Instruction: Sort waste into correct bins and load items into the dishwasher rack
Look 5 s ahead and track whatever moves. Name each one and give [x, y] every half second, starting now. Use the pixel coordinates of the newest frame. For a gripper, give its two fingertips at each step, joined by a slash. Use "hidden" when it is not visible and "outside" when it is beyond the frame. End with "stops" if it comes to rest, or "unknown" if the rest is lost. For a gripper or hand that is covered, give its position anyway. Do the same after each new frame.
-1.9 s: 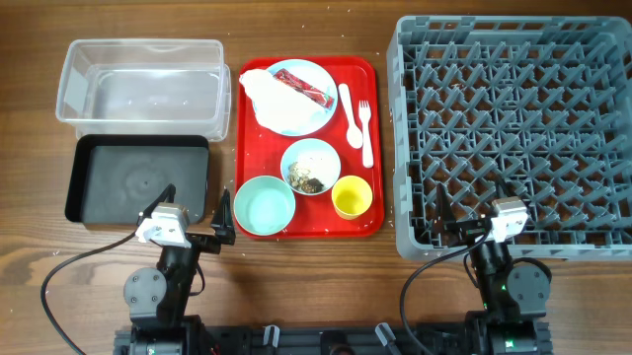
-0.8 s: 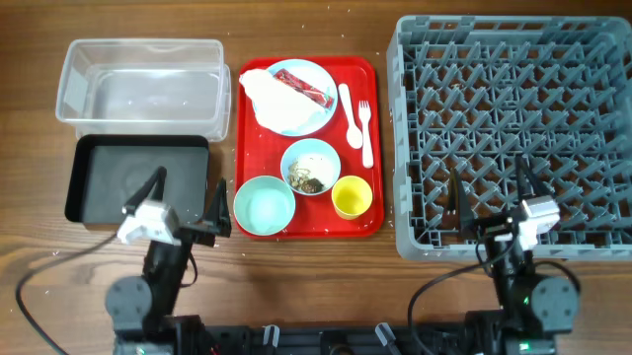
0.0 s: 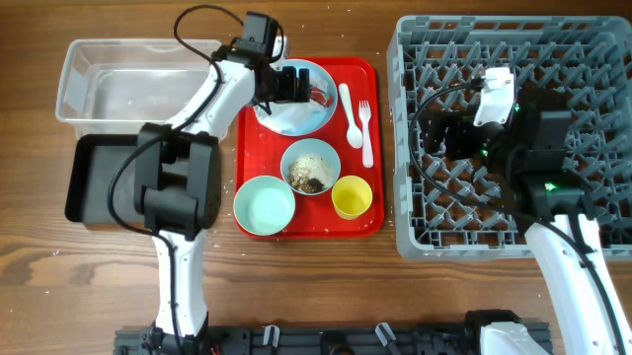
white crumpled napkin: [282, 106] [270, 67] [208, 80] [170, 99] stops
red wrapper: [307, 89] [295, 44] [232, 62] [192, 85] [190, 84] [188, 83] hidden hidden hidden hidden hidden
yellow cup: [352, 197] [352, 197] [352, 197] [352, 196] [353, 193] [354, 183] [348, 140] [342, 103] [369, 132] [436, 202] [442, 220]
robot's left gripper: [271, 94]/[311, 93] [289, 89]/[289, 89] [168, 44]/[169, 44] [192, 46]/[226, 38] [323, 181]/[348, 186] [339, 181]/[340, 181] [302, 105]/[302, 105] [321, 111]/[321, 111] [279, 113]/[300, 108] [240, 87]/[270, 85] [238, 90]/[270, 87]
robot's right gripper: [420, 114]/[467, 108] [418, 118]/[465, 113] [418, 121]/[464, 116] [418, 121]/[464, 117] [418, 121]/[464, 117] [418, 122]/[464, 117] [372, 110]/[388, 89] [348, 122]/[348, 96] [367, 113]/[375, 115] [441, 202]/[469, 214] [428, 184]/[468, 203]

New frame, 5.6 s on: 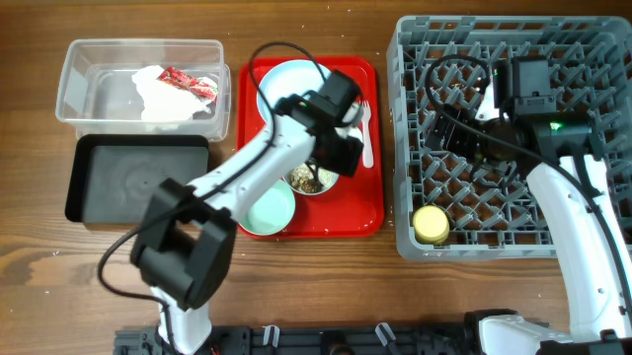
light blue bowl: [310, 167] [311, 163] [266, 149] [185, 158] [176, 170] [226, 160] [275, 151] [309, 156] [307, 160] [423, 64] [456, 36]
rice and food scraps: [310, 174] [311, 170] [266, 156] [178, 172] [136, 194] [136, 191] stops
robot's left gripper: [330, 157]/[356, 166] [340, 171]/[348, 174] [339, 160]/[339, 160] [183, 147]/[183, 147] [132, 141]/[132, 141] [125, 134]/[125, 134] [274, 113]/[274, 113] [307, 149]/[326, 150] [184, 109]/[207, 92] [177, 117]/[215, 89] [177, 117]/[215, 90]
robot's right gripper: [427, 132]/[474, 150] [427, 130]/[474, 148] [427, 128]/[474, 145] [427, 123]/[473, 139] [425, 123]/[472, 139] [422, 124]/[468, 139] [421, 123]/[468, 137] [409, 108]/[455, 121] [323, 168]/[337, 171] [461, 76]/[461, 77] [490, 37]/[490, 37]

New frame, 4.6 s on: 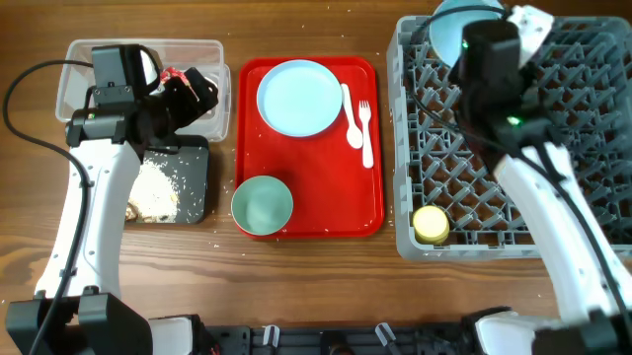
yellow cup: [431, 225] [431, 225] [431, 225] [431, 225] [431, 225] [431, 225] [431, 225] [431, 225] [424, 219] [417, 214] [416, 213]
light blue bowl: [466, 30] [452, 38] [437, 55] [422, 78] [422, 80] [422, 80] [422, 80] [422, 80] [423, 76] stops
mint green bowl: [262, 205] [262, 205] [262, 205] [262, 205] [264, 203] [294, 174] [415, 121] [466, 111] hidden hidden [420, 144]
robot's right gripper: [500, 47]/[501, 47] [475, 41]/[475, 41] [422, 62]/[450, 54] [364, 76]/[416, 69] [282, 187]/[308, 187] [296, 190]/[297, 190] [494, 132]/[494, 132] [472, 116]/[472, 116] [437, 135]/[466, 121] [383, 147]/[425, 135] [314, 111]/[339, 115]

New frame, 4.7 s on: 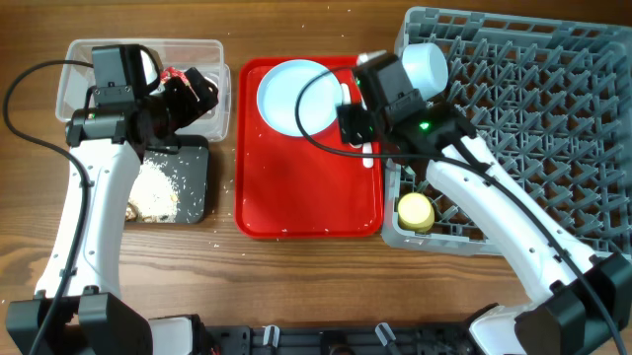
light blue plate: [299, 98] [299, 98] [284, 118] [400, 55] [462, 52] [482, 80] stops
robot's right gripper: [339, 111]/[379, 101] [314, 119]/[334, 125] [325, 133]/[325, 133] [422, 55]/[423, 55] [553, 53]/[554, 53] [487, 69]/[523, 57] [362, 82]/[405, 70] [358, 175]/[392, 173] [354, 156]/[387, 155] [333, 105]/[360, 102] [340, 117]/[351, 116]

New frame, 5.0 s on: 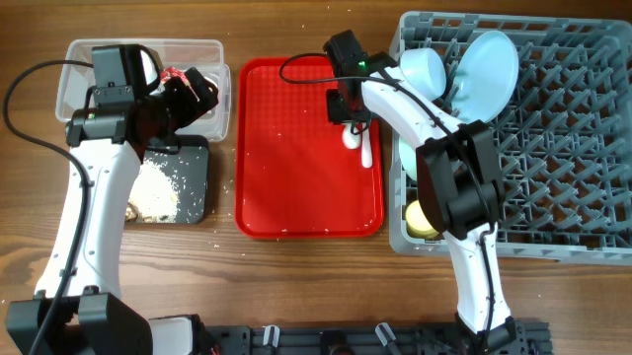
white plastic spoon: [351, 116] [358, 102] [438, 142] [475, 190] hidden hidden hidden hidden [473, 205] stops
white plastic fork: [366, 133] [366, 133] [366, 133] [366, 133] [366, 133] [366, 133] [362, 135] [354, 140] [418, 148] [481, 174] [475, 192]
robot's right gripper: [340, 117]/[351, 116] [350, 120]/[352, 120] [465, 121]/[468, 121] [465, 168]/[489, 168] [319, 95]/[345, 92] [340, 115]/[364, 114] [347, 115]/[368, 116] [346, 119]/[353, 119] [380, 105]/[389, 104] [495, 149]/[505, 150] [462, 151]/[491, 152]

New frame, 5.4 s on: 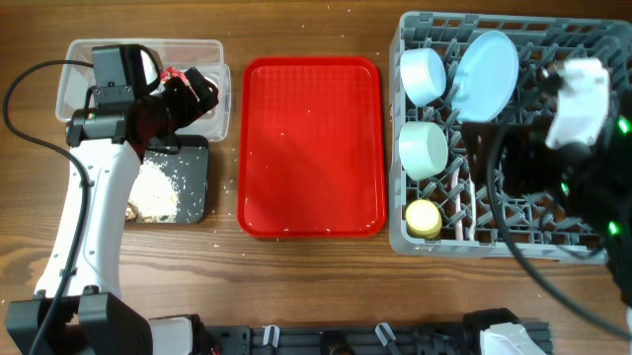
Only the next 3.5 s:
robot's left gripper: [177, 117]/[215, 90] [177, 117]/[215, 90] [177, 117]/[215, 90] [177, 117]/[215, 90] [168, 121]/[208, 94] [167, 168]/[211, 161] [166, 193]/[210, 186] [163, 191]/[208, 185]
robot's right gripper: [463, 127]/[531, 120] [484, 126]/[555, 118] [451, 183]/[507, 176] stops

